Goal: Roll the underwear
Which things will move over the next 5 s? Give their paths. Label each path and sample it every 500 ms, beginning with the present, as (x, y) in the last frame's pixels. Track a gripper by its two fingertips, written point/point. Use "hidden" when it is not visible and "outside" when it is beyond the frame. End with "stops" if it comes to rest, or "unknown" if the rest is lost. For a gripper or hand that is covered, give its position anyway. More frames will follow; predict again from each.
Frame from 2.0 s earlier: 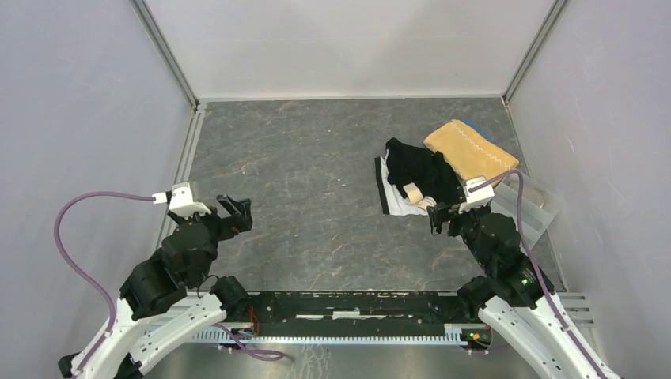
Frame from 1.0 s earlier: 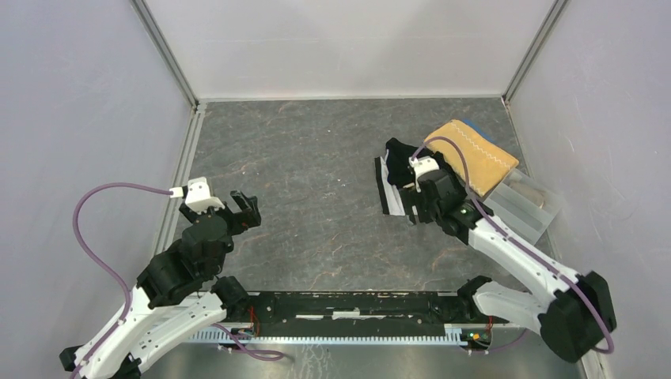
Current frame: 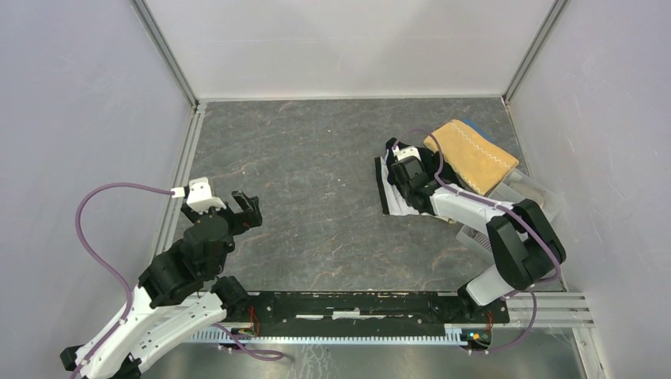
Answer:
black underwear with beige waistband: (432, 183) (381, 187) (341, 213) (340, 229) (344, 232) (344, 232) (344, 232) (344, 232) (344, 232) (348, 228) (354, 221)
robot's left gripper: (225, 204)/(256, 197) (227, 204)/(258, 197) (223, 204)/(254, 197) (238, 201)/(269, 196) (307, 197)/(335, 204) (356, 209)/(381, 212) (362, 211)/(385, 208) (365, 209)/(384, 206) (369, 209)/(374, 208) (370, 190)/(370, 190) (358, 183)/(358, 183)
robot's right gripper: (419, 194)/(419, 194) (401, 159)/(401, 159) (349, 182)/(349, 182) (374, 215)/(392, 204) (390, 243)/(410, 235) (404, 236)/(425, 230) (409, 236)/(431, 231) (409, 237)/(430, 231) (408, 237)/(430, 231) (408, 234)/(430, 228) (391, 236)/(413, 225)

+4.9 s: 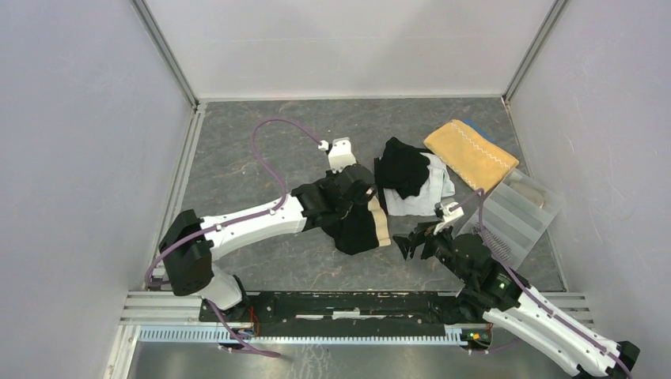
black underwear with beige waistband: (355, 221) (345, 222) (341, 224) (338, 225) (336, 226) (332, 201) (335, 170) (326, 217) (311, 227) (305, 230) (306, 230)
robot's left gripper: (360, 182)/(360, 182) (336, 190)/(336, 190) (324, 198)/(324, 198) (321, 199)/(321, 199) (315, 197)/(315, 197) (295, 183)/(295, 183) (295, 142)/(295, 142) (285, 211)/(285, 211) (257, 225)/(271, 216) (281, 215)/(281, 215) (283, 224)/(283, 224)
robot's right gripper: (393, 236)/(415, 225) (378, 240)/(399, 225) (368, 235)/(380, 215) (365, 229)/(371, 214) (366, 226)/(366, 226) (374, 198)/(374, 198) (385, 161)/(385, 161) (363, 262)/(363, 262) (356, 278)/(357, 270) (335, 234)/(335, 234) (320, 220)/(320, 220)

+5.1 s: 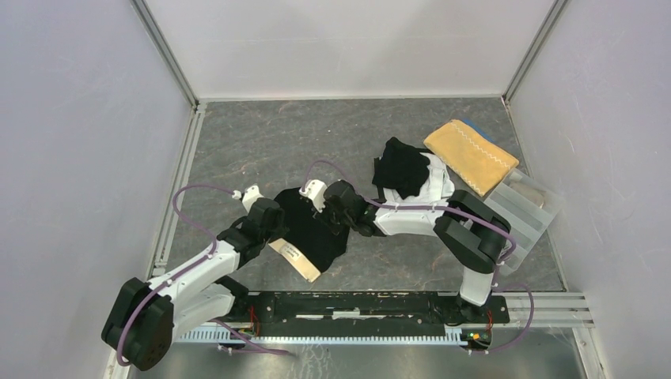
black underwear with beige waistband: (306, 230) (318, 240) (328, 248) (329, 252) (330, 252) (332, 250) (335, 249) stops
robot's left gripper: (283, 225)/(283, 225) (281, 225)/(281, 225) (280, 224)/(283, 223) (276, 228)/(284, 223) (277, 224)/(283, 220) (285, 217)/(285, 217) (293, 206)/(293, 206) (299, 197)/(299, 197) (293, 203)/(294, 203) (288, 205)/(299, 201) (294, 207)/(303, 204)
robot's right gripper: (322, 221)/(322, 221) (336, 227)/(336, 227) (352, 262)/(352, 261) (358, 249)/(360, 247) (362, 250)/(363, 249) (364, 248)/(367, 245) (348, 208)/(359, 194) (339, 200)/(346, 190) (340, 208)/(345, 199) (341, 207)/(341, 207) (342, 207)/(342, 207)

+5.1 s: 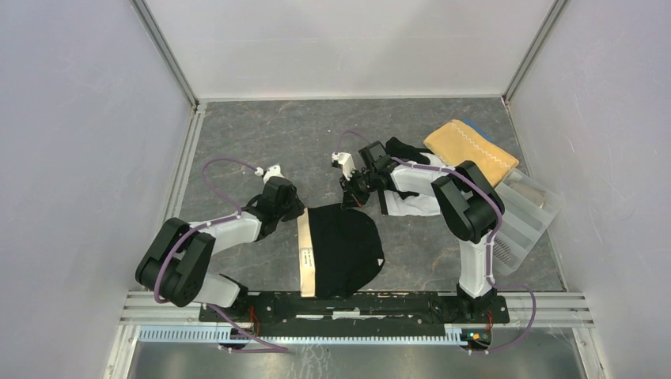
black underwear with beige waistband: (338, 249) (339, 249) (339, 232) (340, 226) (340, 228) (336, 235) stops
robot's left gripper: (297, 208)/(303, 206) (300, 210)/(300, 210) (302, 191)/(302, 191) (300, 185)/(300, 185) (301, 194)/(301, 194) (300, 204)/(300, 204) (301, 218)/(301, 218) (302, 226)/(302, 226) (296, 223)/(300, 223) (296, 232)/(302, 229) (304, 226)/(308, 224)
robot's right gripper: (343, 206)/(343, 206) (343, 206)/(343, 206) (346, 191)/(346, 191) (351, 178)/(351, 178) (353, 209)/(353, 209) (357, 224)/(357, 224) (360, 228)/(360, 228) (360, 228)/(360, 228) (361, 242)/(362, 236) (358, 244)/(360, 237) (352, 238)/(353, 236)

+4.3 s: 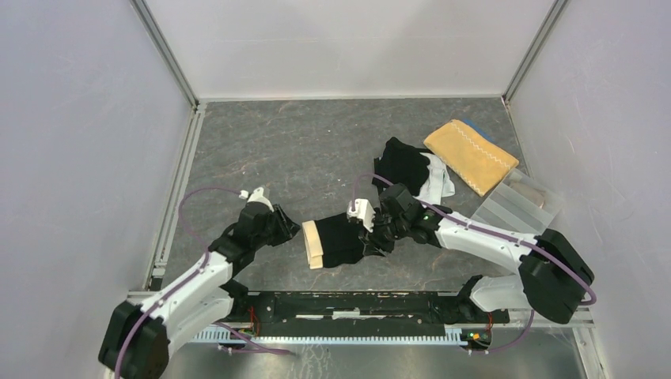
black underwear with beige waistband: (340, 241) (339, 239) (339, 237) (338, 235) (338, 234) (338, 232) (337, 230) (337, 228) (337, 227) stops
robot's left gripper: (292, 230)/(299, 227) (302, 229)/(307, 227) (309, 210)/(312, 209) (299, 196)/(308, 192) (301, 225)/(311, 221) (303, 226)/(310, 223) (307, 219)/(307, 219) stops
robot's right gripper: (363, 253)/(364, 246) (350, 237)/(352, 234) (346, 226)/(348, 223) (343, 219)/(348, 213) (348, 227)/(352, 221) (353, 227)/(357, 221) (363, 233)/(368, 227) (351, 240)/(357, 227) (346, 237)/(351, 224) (349, 233)/(351, 228) (348, 230)/(350, 225)

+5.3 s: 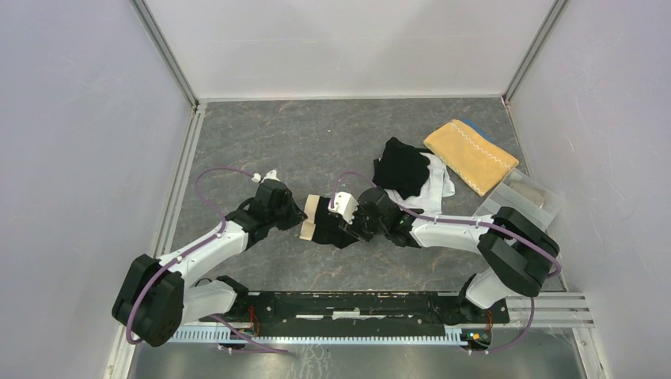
robot's left gripper: (306, 216)/(306, 216) (306, 216)/(306, 216) (306, 209)/(306, 209) (302, 208)/(302, 208) (298, 225)/(298, 225) (306, 234)/(306, 234) (306, 250)/(306, 250) (308, 251)/(308, 251) (308, 251)/(308, 251) (302, 246)/(305, 245) (320, 237)/(320, 237)
robot's right gripper: (348, 232)/(350, 225) (348, 229)/(348, 229) (347, 223)/(347, 223) (343, 228)/(343, 228) (347, 247)/(347, 247) (346, 248)/(346, 248) (347, 245)/(347, 245) (349, 239)/(349, 239) (358, 247)/(358, 245) (348, 240)/(350, 235) (344, 218)/(344, 218)

